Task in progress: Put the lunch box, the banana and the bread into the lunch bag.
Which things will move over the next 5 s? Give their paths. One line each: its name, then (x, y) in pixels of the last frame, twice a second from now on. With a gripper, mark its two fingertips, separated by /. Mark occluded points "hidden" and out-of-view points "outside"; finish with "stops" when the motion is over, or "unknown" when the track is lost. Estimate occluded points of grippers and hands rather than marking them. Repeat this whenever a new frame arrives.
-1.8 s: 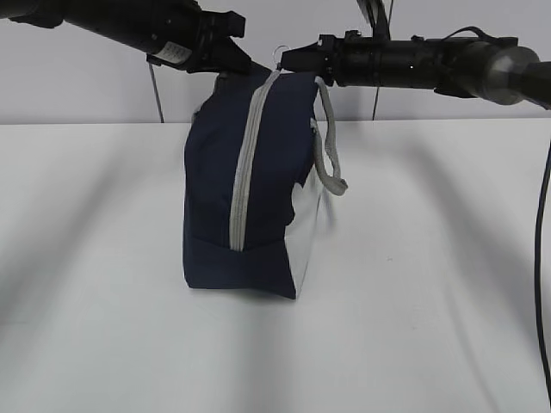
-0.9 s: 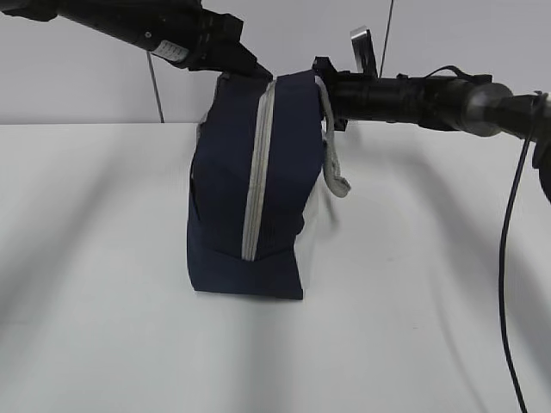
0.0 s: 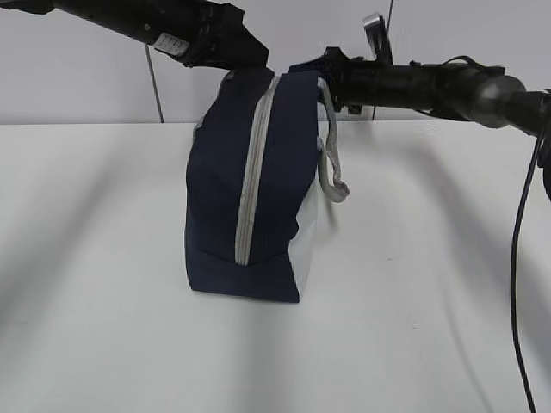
navy and white lunch bag: (253, 186) (243, 182) stops
robot's left gripper: (252, 63)/(269, 58) (204, 21)/(232, 12) (163, 47)/(191, 41) (127, 37)/(156, 34) (123, 41)/(151, 38) (107, 45)/(136, 44) (103, 57)/(131, 55) (66, 119)/(95, 119) outside outside outside
robot's right gripper: (289, 71)/(299, 84) (285, 32)/(301, 46) (288, 34)/(301, 48) (287, 35)/(290, 40) (282, 40)/(282, 40) (298, 18)/(298, 18) (317, 22)/(317, 22) (369, 59)/(369, 59) (386, 80)/(386, 80) (427, 76)/(427, 76) (514, 74)/(514, 74)

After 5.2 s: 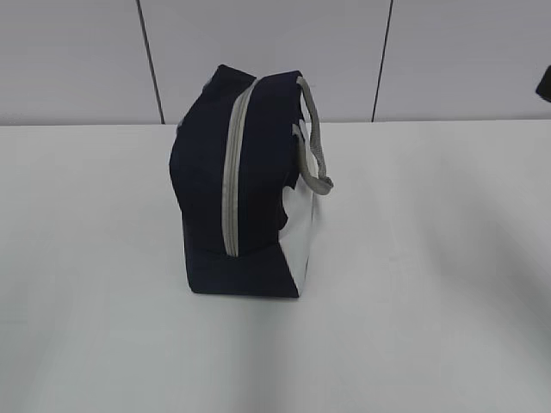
robot's right gripper: (540, 84)/(541, 84) outside outside outside outside outside outside outside stops

